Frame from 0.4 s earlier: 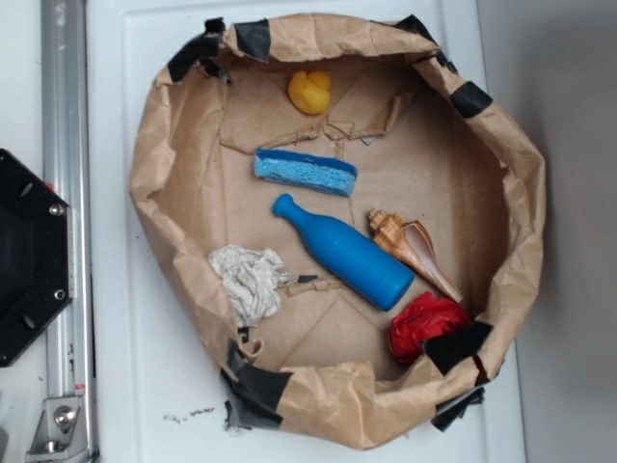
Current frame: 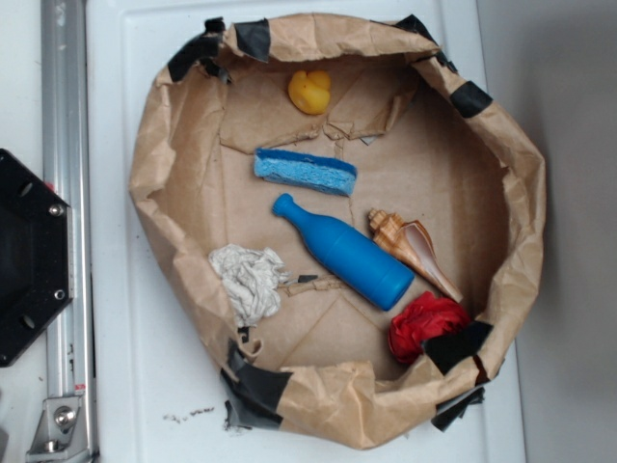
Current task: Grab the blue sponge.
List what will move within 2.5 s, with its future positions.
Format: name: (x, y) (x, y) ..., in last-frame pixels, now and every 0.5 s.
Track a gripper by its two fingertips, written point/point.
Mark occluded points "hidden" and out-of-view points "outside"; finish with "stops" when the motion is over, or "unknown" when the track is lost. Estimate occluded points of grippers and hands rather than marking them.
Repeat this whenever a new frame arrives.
blue sponge: (305, 172) (305, 172) hidden hidden (320, 171) (321, 158)
blue plastic bottle: (348, 255) (348, 255) (348, 255) (360, 252) (369, 251) (393, 243)
orange conch shell: (411, 248) (411, 248) (411, 248) (416, 241) (429, 229) (431, 227)
red crumpled paper: (427, 327) (427, 327) (427, 327) (421, 331) (402, 347) (407, 345)
white crumpled paper: (248, 282) (248, 282) (248, 282) (254, 276) (262, 253) (251, 272)
black robot gripper: outside (275, 111)/(275, 203) (307, 135)/(305, 227) (329, 137)/(329, 225) (347, 121)/(345, 205) (362, 101)/(362, 198)

